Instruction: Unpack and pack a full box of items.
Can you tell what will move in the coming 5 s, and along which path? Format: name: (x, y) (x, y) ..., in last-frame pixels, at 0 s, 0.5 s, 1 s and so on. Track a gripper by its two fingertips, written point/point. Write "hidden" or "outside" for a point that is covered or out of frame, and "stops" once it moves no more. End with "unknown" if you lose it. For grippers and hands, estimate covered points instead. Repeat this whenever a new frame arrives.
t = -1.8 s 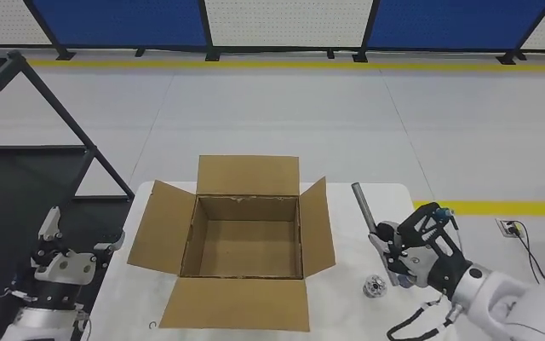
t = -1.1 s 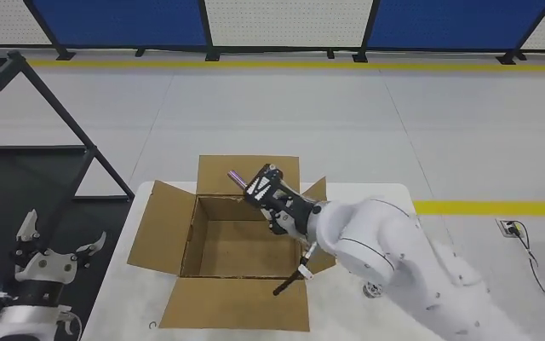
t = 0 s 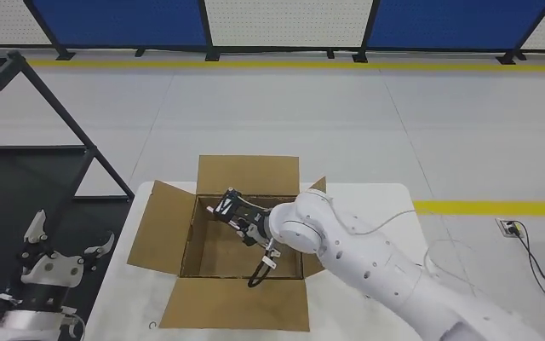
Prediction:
metal rod with dark band: (244, 232) (251, 237) (255, 243) (259, 248) stops
robot's right gripper: (239, 231)/(240, 229) (246, 236)/(247, 235) (250, 242)/(252, 241) (251, 247)/(253, 244) (245, 258)/(262, 237) (237, 241)/(251, 223) (228, 228)/(243, 204) (216, 229)/(238, 187) (239, 254)/(267, 191) (239, 254)/(267, 191) (253, 258)/(284, 181)

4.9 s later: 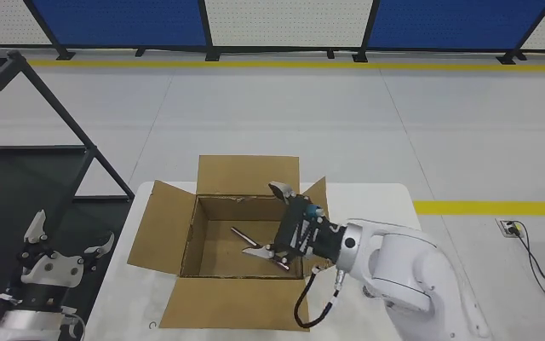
round metal part with holes: (375, 286) (375, 286) (375, 286) (375, 286) (375, 286) (375, 286) (372, 272) (367, 247) (362, 223) (319, 223) (275, 223)
robot's right gripper: (243, 257)/(272, 183) (314, 270)/(355, 181) (314, 270)/(354, 181) (347, 271)/(387, 212) (362, 289)/(396, 250) (363, 302)/(393, 266) (361, 301)/(389, 269) (367, 277)/(380, 262) (352, 232)/(370, 209) (330, 222)/(348, 197) (277, 233)/(288, 207)

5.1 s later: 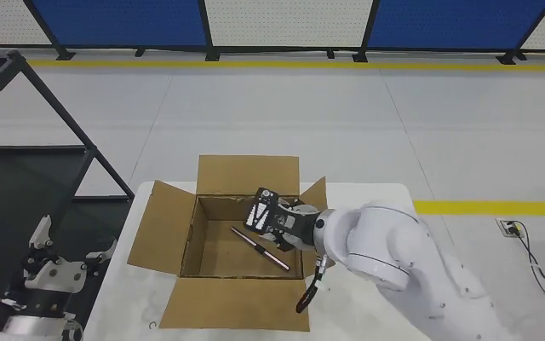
round metal part with holes: (267, 223) (245, 223) (239, 221) (238, 219) (243, 220) (248, 221) (251, 222) hidden hidden hidden hidden
robot's right gripper: (262, 232)/(272, 208) (234, 230)/(243, 208) (234, 230)/(243, 208) (228, 228)/(239, 208) (230, 238)/(241, 220) (239, 230)/(252, 216) (240, 227)/(253, 214) (253, 234)/(266, 221) (259, 236)/(272, 224) (257, 238)/(274, 223) (248, 242)/(280, 214)

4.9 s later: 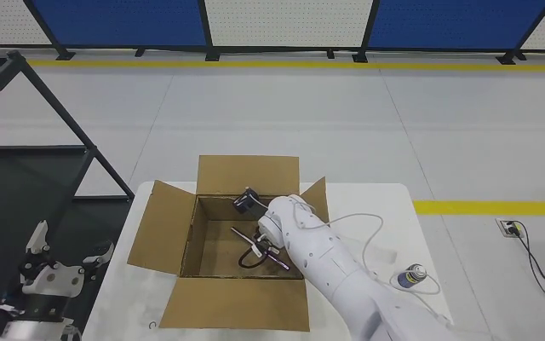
small blue spray can: (412, 275) (412, 275) (412, 275) (412, 275) (412, 275) (412, 275) (412, 275) (412, 275) (412, 275) (410, 270) (401, 243)
robot's left gripper: (110, 245)/(38, 222) (110, 245)/(38, 222) (110, 245)/(38, 222) (110, 245)/(38, 222) (110, 245)/(38, 223) (125, 250)/(58, 224) (131, 250)/(67, 224) stops
robot's right gripper: (250, 241)/(280, 216) (238, 239)/(271, 207) (231, 241)/(264, 206) (235, 258)/(271, 211) (231, 265)/(266, 213) (289, 278)/(334, 224) (371, 280)/(424, 258) (394, 281)/(450, 280) (394, 275)/(443, 277) (401, 270)/(424, 272) (404, 246)/(420, 244)

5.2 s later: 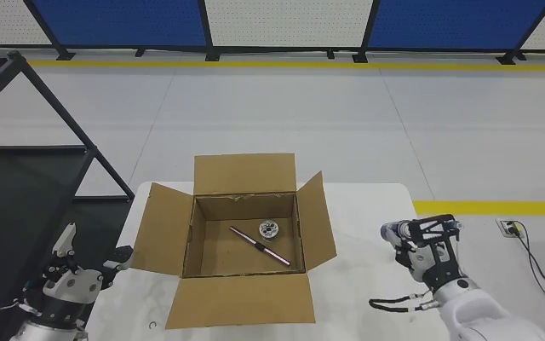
small blue spray can: (398, 232) (313, 207) (246, 217) (231, 226) (229, 232) (231, 236) (233, 241) (237, 245) stops
robot's left gripper: (131, 250)/(67, 224) (120, 248)/(51, 225) (101, 247)/(24, 227) stops
robot's right gripper: (389, 229)/(406, 224) (302, 207)/(319, 196) (235, 219)/(248, 206) (220, 236)/(232, 223) (221, 245)/(231, 232) (225, 243)/(235, 231) (228, 246)/(237, 234) (219, 258)/(245, 222) (208, 252)/(235, 210) (201, 250)/(231, 203) (209, 240)/(248, 194)

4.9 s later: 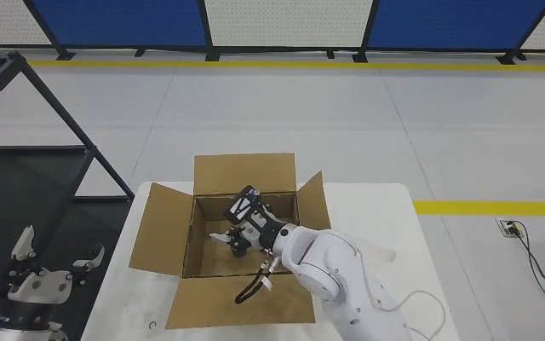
metal rod with dark band: hidden hidden (260, 246) (260, 246) (260, 246) (258, 247) (255, 251) (252, 254) stops
round metal part with holes: hidden hidden (268, 230) (268, 230) (268, 230) (267, 232) (264, 235) stops
small blue spray can: (238, 245) (238, 245) (238, 245) (238, 245) (238, 245) (235, 246) (232, 249) (228, 251) stops
cardboard box: (242, 239) (242, 239) (242, 239) (242, 239) (242, 239) (239, 241) (235, 244) (231, 248) stops
robot's left gripper: (101, 247)/(24, 227) (101, 247)/(24, 227) (109, 250)/(36, 228) (114, 256)/(37, 235) (114, 256)/(37, 235) (114, 256)/(37, 235) (114, 256)/(37, 235) (114, 256)/(37, 235) (83, 247)/outside (81, 245)/(8, 227) (91, 243)/(45, 221)
robot's right gripper: (209, 240)/(248, 194) (209, 241)/(249, 195) (279, 227)/(320, 189) (314, 226)/(351, 202) (313, 236)/(349, 219) (324, 234)/(330, 232) (322, 248)/(322, 248) (317, 251)/(344, 231) (317, 252)/(346, 230) (305, 251)/(330, 237) (275, 257)/(300, 237)

